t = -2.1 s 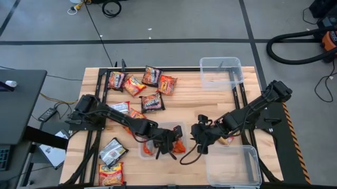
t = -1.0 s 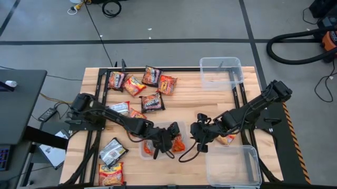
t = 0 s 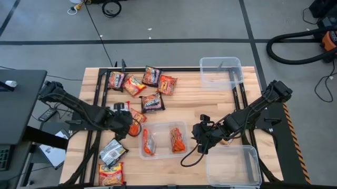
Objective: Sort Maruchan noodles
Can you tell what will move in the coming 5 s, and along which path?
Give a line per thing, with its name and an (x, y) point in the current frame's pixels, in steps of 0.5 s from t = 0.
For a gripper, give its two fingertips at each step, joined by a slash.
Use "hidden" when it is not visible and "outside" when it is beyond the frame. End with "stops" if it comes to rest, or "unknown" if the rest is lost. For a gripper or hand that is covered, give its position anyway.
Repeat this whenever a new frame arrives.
orange noodle packet: (149, 142) (149, 142) (148, 142) (148, 142) (148, 142) (148, 142) (148, 142) (148, 142) (148, 142) (149, 139) (150, 135)
orange noodle packet: (134, 122) (134, 122) (134, 121) (134, 121) (134, 121) (131, 119) (124, 118) (128, 114) (153, 128) (163, 130) (170, 130)
robot's left gripper: (129, 117)/(129, 123) (138, 118)/(138, 127) (137, 120)/(139, 128) (135, 116)/(137, 125) (138, 120)/(140, 130) (137, 121)/(138, 128) (128, 121)/(128, 121) (129, 113)/(129, 113) (154, 128)/(155, 128) (166, 129)/(167, 129) (172, 129)/(172, 129)
robot's right gripper: (192, 138)/(192, 132) (192, 137)/(193, 132) (193, 138)/(193, 133) (193, 139)/(194, 134) (194, 139)/(194, 134) (194, 140)/(195, 135) (195, 143)/(196, 138) (201, 151)/(201, 146) (204, 156)/(203, 150) (208, 160)/(207, 154) (208, 160)/(207, 154)

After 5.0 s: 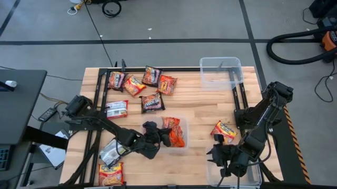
orange noodle packet: (170, 130) (171, 136) (169, 137) stops
robot's left gripper: (172, 129)/(172, 129) (173, 134)/(173, 134) (171, 133)/(172, 134) (170, 131)/(174, 135) (157, 159)/(156, 166) (131, 155)/(132, 161) (126, 108)/(130, 116) (151, 82)/(155, 89) (157, 72)/(162, 76) (156, 84)/(162, 84) (158, 85)/(164, 84)
robot's right gripper: (208, 160)/(207, 154) (208, 160)/(207, 154) (208, 160)/(207, 154) (207, 160)/(207, 154) (206, 159)/(205, 153) (203, 153)/(203, 147) (204, 142)/(205, 137) (199, 132)/(200, 127) (200, 117)/(201, 112) (203, 116)/(204, 110) (199, 115)/(200, 108)

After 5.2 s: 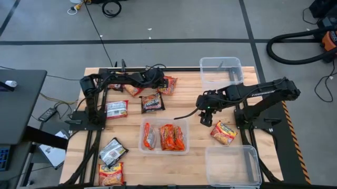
orange noodle packet: (167, 85) (169, 87) (174, 96) (169, 94) (161, 101) (150, 106) (156, 108) (159, 109) (161, 110) (163, 105) (162, 100)
black yakisoba packet: (152, 103) (152, 103) (151, 105) (151, 105) (150, 106) (144, 108) stops
black yakisoba packet: (152, 77) (153, 78) (158, 84) stops
robot's left gripper: (157, 83)/(163, 83) (160, 86)/(165, 86) (167, 97)/(168, 98) (167, 94)/(167, 94) (158, 99)/(158, 99) (143, 104)/(143, 105) (148, 98)/(153, 100) (152, 106)/(158, 108) (154, 110)/(160, 111) (159, 108)/(159, 108) (157, 96)/(157, 96)
robot's right gripper: (199, 116)/(201, 109) (195, 113)/(198, 106) (195, 114)/(198, 108) (200, 117)/(202, 111) (198, 115)/(200, 109) (196, 113)/(197, 105) (196, 110)/(197, 101) (201, 110)/(200, 101) (204, 111)/(203, 102) (206, 108)/(205, 100) (202, 103)/(202, 93)

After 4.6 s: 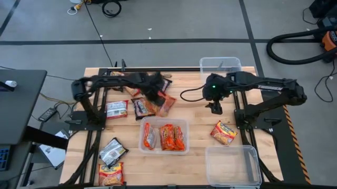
orange noodle packet: (179, 138) (179, 138) (179, 138) (178, 138) (178, 136) (179, 132) (177, 131) (178, 132) (180, 134) stops
orange noodle packet: (164, 104) (162, 99) (160, 120) (158, 134) (157, 135) (158, 135) (157, 135) (158, 135) (159, 134) stops
robot's left gripper: (159, 104)/(159, 104) (157, 94)/(157, 95) (159, 120)/(159, 121) (158, 131)/(158, 131) (154, 133)/(154, 133) (158, 133)/(156, 134) (155, 131)/(152, 133) (128, 137)/(127, 140) (143, 127)/(142, 130) (132, 107)/(133, 109) (133, 110)/(137, 111)
robot's right gripper: (206, 107)/(205, 99) (201, 103)/(201, 93) (195, 92)/(198, 83) (194, 93)/(197, 85) (193, 95)/(196, 87) (193, 95)/(196, 87) (188, 112)/(190, 103) (186, 127)/(185, 118) (189, 129)/(189, 120) (191, 110)/(194, 103) (183, 103)/(184, 96)

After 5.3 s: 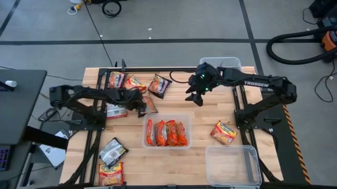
black yakisoba packet: (146, 106) (155, 101) (157, 100) (167, 98) (173, 98) (173, 99) (174, 102) (173, 91) (209, 65) (228, 68) (224, 73)
black yakisoba packet: (160, 86) (162, 80) (163, 80) (167, 79) stops
robot's left gripper: (137, 107)/(142, 108) (148, 87)/(152, 89) (146, 97)/(151, 96) (177, 89)/(179, 91) (166, 76)/(168, 79) (136, 61)/(140, 64) (124, 58)/(128, 62) (124, 57)/(128, 61) (125, 54)/(128, 58) (125, 54)/(128, 57) (126, 58)/(129, 62)
robot's right gripper: (185, 100)/(186, 93) (190, 98)/(190, 90) (193, 97)/(193, 89) (193, 96)/(193, 88) (181, 95)/(181, 88) (171, 97)/(172, 91) (174, 100)/(175, 96) (173, 88)/(173, 88) (213, 59)/(213, 59) (230, 62)/(230, 62) (226, 69)/(226, 69)

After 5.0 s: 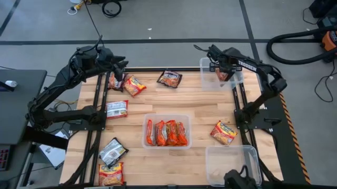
black yakisoba packet: (224, 73) (226, 72) (221, 72) (208, 75) (208, 77) stops
robot's left gripper: (126, 58)/(129, 62) (126, 59)/(129, 63) (125, 59)/(129, 63) (125, 59)/(129, 63) (125, 61)/(129, 65) (129, 67)/(132, 71) (129, 67)/(132, 71) (129, 67)/(132, 70) (129, 67)/(132, 71) (129, 66)/(132, 69) (134, 58)/(137, 62)
robot's right gripper: (226, 69)/(226, 69) (228, 68)/(228, 68) (222, 68)/(223, 68) (207, 73)/(208, 73) (205, 73)/(206, 73) (202, 74)/(205, 74) (212, 76)/(218, 74) (212, 74)/(218, 72) (208, 78)/(214, 76) (204, 75)/(212, 73) (208, 114)/(210, 107)

